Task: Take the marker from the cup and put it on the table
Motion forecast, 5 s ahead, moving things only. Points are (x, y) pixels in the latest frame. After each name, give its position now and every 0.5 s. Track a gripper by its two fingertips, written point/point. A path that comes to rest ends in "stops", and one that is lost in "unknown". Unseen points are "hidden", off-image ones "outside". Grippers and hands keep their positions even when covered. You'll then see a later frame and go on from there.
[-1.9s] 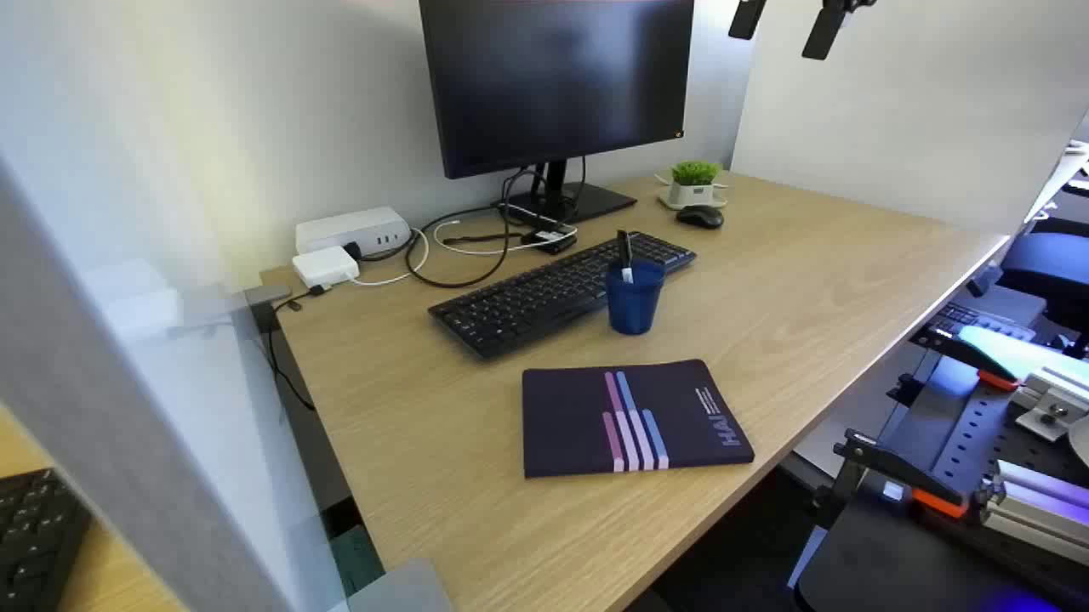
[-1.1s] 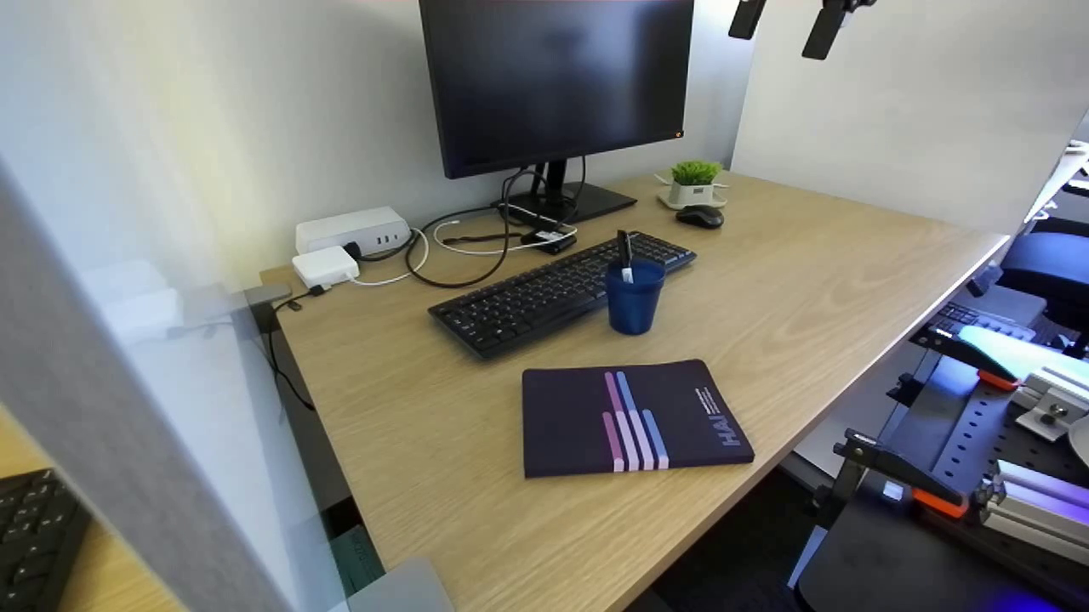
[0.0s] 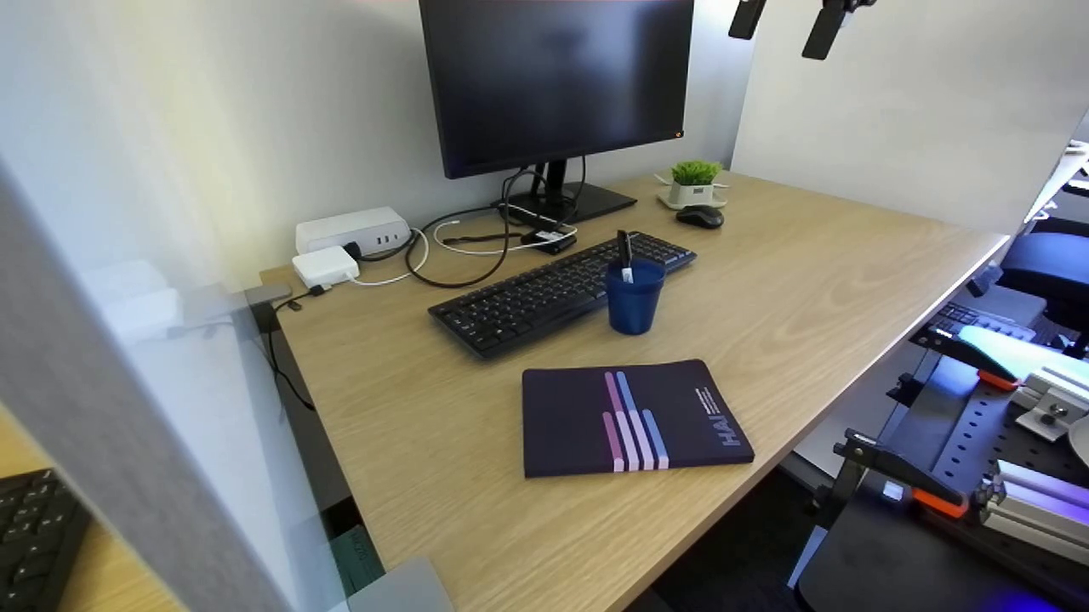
gripper: (809, 56)/(744, 38) (809, 56)/(744, 38) (809, 56)/(744, 38) (809, 56)/(744, 39) (799, 65)/(734, 54) (766, 102)/(700, 102) (727, 148)/(662, 157) (697, 184)/(636, 203) (669, 194)/(610, 216) (648, 227)/(591, 249) (641, 240)/(585, 262)

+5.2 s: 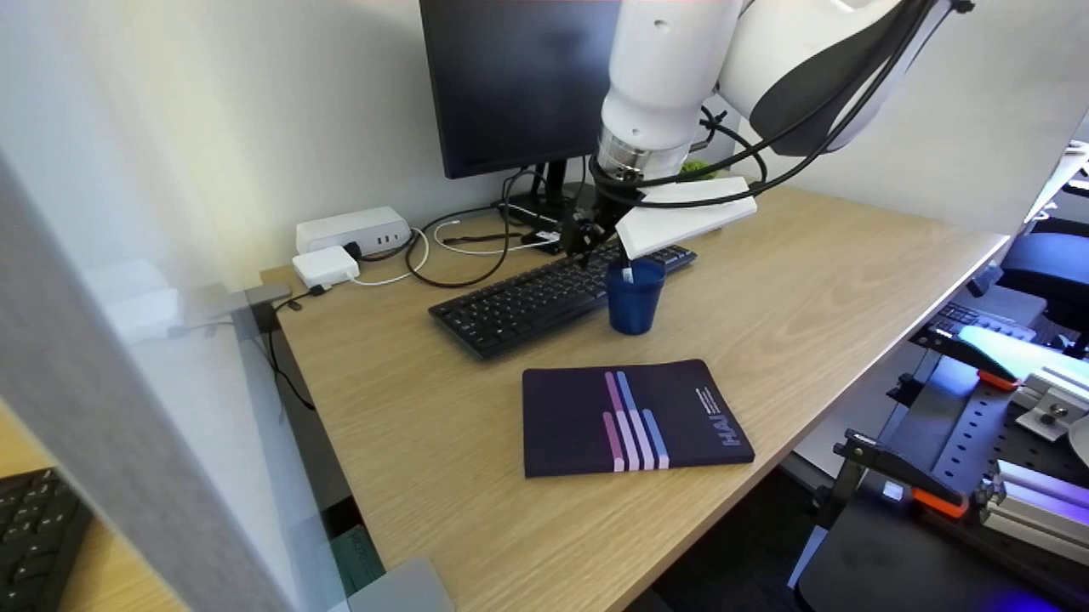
white marker with black cap: (628, 275) (627, 277) (624, 280) (625, 269) (627, 233) (644, 200) (693, 174) (757, 179) (813, 188) (794, 214) (763, 243)
gripper: (639, 242)/(583, 263) (624, 252)/(593, 264) (612, 260)/(603, 263) (609, 254)/(600, 258) (603, 217)/(593, 220) (623, 159)/(612, 163) (671, 144)/(662, 147) (739, 161)/(729, 163) (784, 176)/(777, 177) (787, 186)/(782, 187) (730, 227)/(725, 229)

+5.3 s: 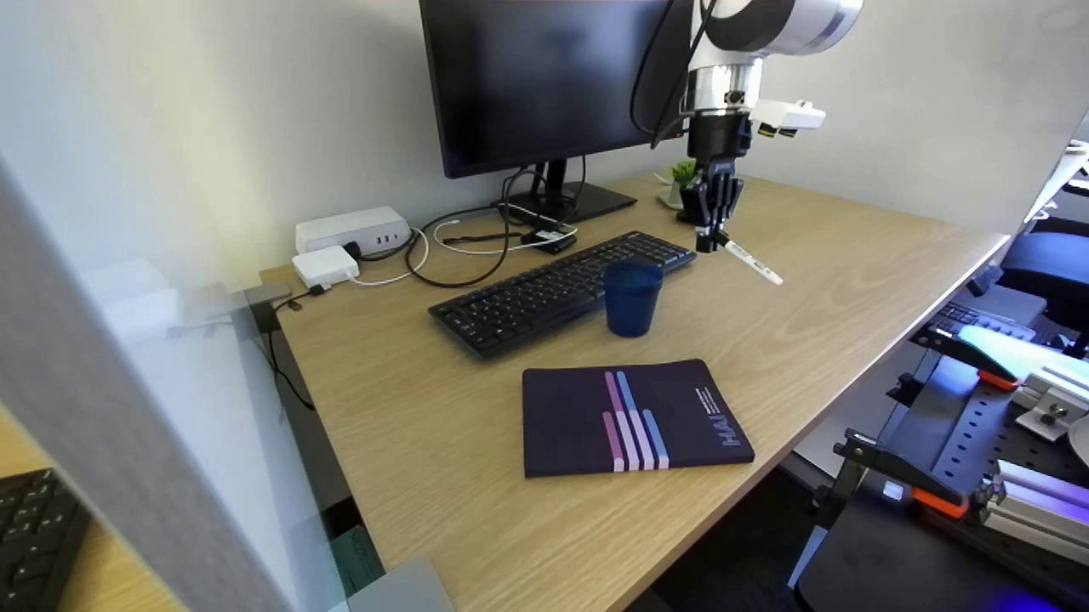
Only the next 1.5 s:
white marker with black cap: (747, 258) (753, 277) (751, 286) (745, 294)
gripper: (710, 250)/(705, 252) (719, 271)/(715, 273) (731, 277)/(724, 279) (743, 267)/(721, 274)

